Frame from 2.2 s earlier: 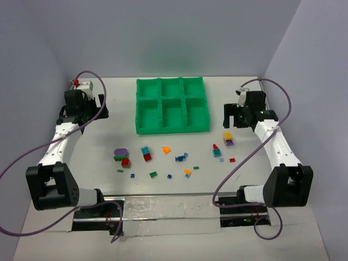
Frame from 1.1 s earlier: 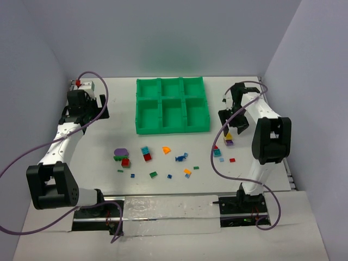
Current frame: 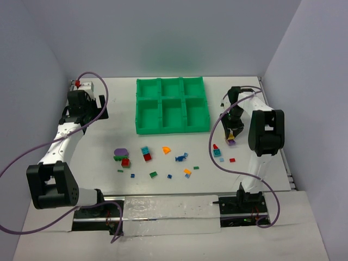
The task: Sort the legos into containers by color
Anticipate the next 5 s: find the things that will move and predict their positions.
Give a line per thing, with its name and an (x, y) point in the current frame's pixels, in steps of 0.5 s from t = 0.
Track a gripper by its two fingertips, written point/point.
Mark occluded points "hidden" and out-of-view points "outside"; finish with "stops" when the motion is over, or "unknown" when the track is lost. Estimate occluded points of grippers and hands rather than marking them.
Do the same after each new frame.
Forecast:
yellow lego brick: (231, 135) (227, 117) (219, 100) (191, 96) (168, 100) (164, 104) (162, 107) (170, 99) (180, 87) (191, 80) (194, 78)
thin purple patterned lego: (231, 142) (227, 125) (220, 109) (190, 105) (166, 109) (163, 114) (162, 116) (158, 119) (154, 121) (147, 94) (144, 82)
robot's left gripper: (88, 114)/(106, 112) (90, 114)/(108, 113) (110, 107)/(124, 111) (136, 109)/(142, 115) (154, 114)/(157, 121) (159, 112)/(160, 118) (160, 112)/(161, 117) (160, 113)/(160, 115) (156, 121)/(156, 124) (141, 84)/(146, 85) (140, 83)/(145, 84)
robot's right gripper: (227, 139)/(234, 138) (227, 136)/(233, 135) (221, 106)/(226, 105) (185, 103)/(187, 101) (169, 107)/(170, 105) (166, 111)/(166, 109) (164, 114)/(165, 111) (164, 114)/(164, 112) (177, 102)/(177, 100) (192, 76)/(197, 75) (193, 86)/(198, 85)

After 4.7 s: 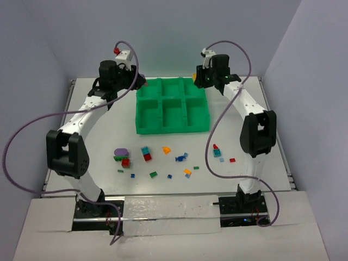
yellow lego brick: (195, 78) (193, 78) (193, 83) (193, 88) stops
thin purple patterned lego: (144, 80) (145, 83) (146, 87) (145, 96) (150, 96) stops
rounded purple lego brick: (121, 152) (121, 152) (121, 152) (121, 152) (121, 152) (121, 152) (121, 152) (121, 152) (121, 152) (121, 152) (117, 134)
robot's left gripper: (139, 79)/(145, 80) (140, 80)/(145, 80) (142, 81)/(147, 82) (140, 77)/(150, 78) (111, 79)/(123, 85) (115, 140)/(122, 150) (108, 143)/(116, 157) (114, 142)/(114, 157) (121, 145)/(120, 160) (123, 149)/(122, 160) (118, 142)/(119, 151)
robot's right gripper: (195, 83)/(200, 82) (192, 83)/(197, 82) (191, 82)/(196, 81) (187, 82)/(199, 79) (187, 72)/(202, 67) (188, 101)/(202, 96) (190, 103)/(203, 98) stops

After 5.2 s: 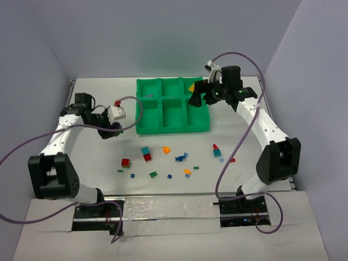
rounded purple lego brick: (115, 127) (141, 101) (145, 99) (147, 101) (147, 101) (149, 103) (155, 108) (160, 115) (158, 118) (155, 117) (140, 98)
long green lego plate: hidden (146, 105) (148, 105) (151, 106) (152, 107) hidden hidden (164, 120) (162, 122) (163, 123) (173, 123)
robot's left gripper: (115, 125)/(119, 135) (138, 101)/(146, 110) (144, 99)/(152, 107) (146, 99)/(154, 108) (147, 99)/(155, 108) (147, 101)/(155, 111) (131, 97)/(143, 109) (150, 106)/(153, 113) (157, 111)/(159, 118) (157, 116)/(157, 119) (139, 95)/(142, 98)
robot's right gripper: (188, 102)/(202, 98) (159, 96)/(168, 93) (148, 106)/(155, 104) (146, 104)/(150, 105) (146, 104)/(150, 106) (149, 108)/(151, 109) (168, 100)/(171, 100) (163, 118)/(164, 115) (159, 121)/(160, 117) (160, 124)/(160, 120) (171, 123)/(172, 119)

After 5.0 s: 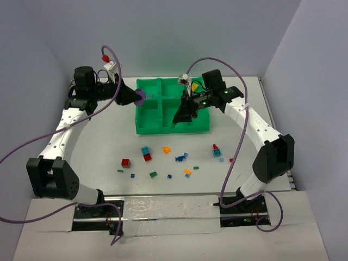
rounded purple lego brick: (139, 97) (141, 83) (145, 85) (148, 87) (148, 91) stops
long green lego plate: (174, 123) (180, 92) (175, 79) (170, 79) (169, 84) (169, 87) (169, 91) stops
robot's left gripper: (138, 94)/(141, 96) (138, 81)/(143, 83) (143, 81)/(148, 83) (143, 77)/(154, 82) (135, 70)/(148, 75) (127, 68)/(140, 72) (125, 77)/(138, 80) (127, 95)/(135, 106) (138, 128)/(133, 142) (148, 138)/(138, 149) (151, 146)/(140, 154)
robot's right gripper: (173, 121)/(174, 117) (179, 88)/(183, 85) (173, 77)/(178, 75) (167, 75)/(172, 73) (167, 79)/(172, 77) (168, 79)/(173, 76) (165, 76)/(174, 72) (168, 72)/(183, 65) (193, 80)/(208, 75) (205, 92)/(220, 87) (208, 96)/(223, 92)

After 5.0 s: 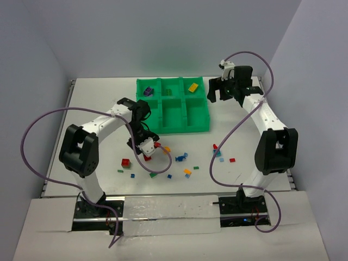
teal lego brick: hidden hidden hidden hidden (163, 99) (165, 100) (168, 102) (168, 101) (157, 77) hidden hidden
red lego brick: (147, 157) (147, 157) (156, 142) (166, 119) (168, 103) (170, 104) (171, 107) (172, 108) (177, 114) (179, 102) (179, 92)
small lime green lego: hidden hidden hidden hidden (166, 109) (168, 111) (170, 113) (172, 114) (178, 119) (178, 108) (178, 98)
robot's left gripper: (151, 146)/(140, 154) (148, 151)/(140, 156) (154, 141)/(149, 146) (161, 104)/(160, 109) (164, 97)/(165, 101) (168, 98)/(167, 103) (170, 101)/(170, 106) (171, 100)/(171, 105) (157, 76)/(159, 81) (151, 94)/(154, 98) (151, 108)/(153, 112)
robot's right gripper: (208, 97)/(223, 92) (209, 98)/(224, 93) (207, 100)/(221, 95) (196, 107)/(205, 98) (176, 109)/(180, 96) (172, 113)/(173, 98) (170, 112)/(170, 105) (172, 113)/(172, 107) (180, 117)/(181, 111) (185, 100)/(187, 96) (179, 95)/(181, 93)

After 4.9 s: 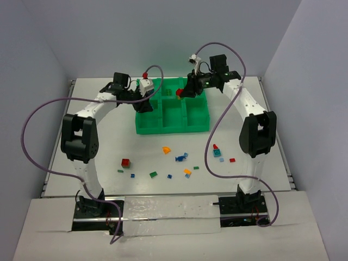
red lego brick: (180, 92) (175, 90) (171, 80) (166, 79) (165, 79) (164, 79) (167, 77) (179, 72) (191, 83) (196, 94) (195, 103)
small lime green lego: (179, 98) (173, 95) (169, 84) (163, 85) (162, 84) (162, 84) (162, 84) (162, 86) (164, 87) (168, 88) (171, 91)
robot's left gripper: (151, 106)/(153, 110) (150, 105)/(155, 114) (153, 72)/(154, 78) (155, 78)/(154, 80) (160, 81)/(159, 84) (162, 82)/(161, 84) (161, 83)/(161, 85) (158, 90)/(160, 92) (162, 83)/(166, 86) (164, 84)/(168, 86) (162, 76)/(173, 83)
robot's right gripper: (180, 96)/(182, 93) (175, 92)/(177, 92) (170, 83)/(171, 83) (165, 83)/(165, 82) (164, 83)/(165, 82) (163, 82)/(164, 81) (164, 80)/(164, 79) (175, 69)/(177, 68) (189, 88)/(193, 86) (195, 97)/(199, 94) (195, 107)/(199, 103)

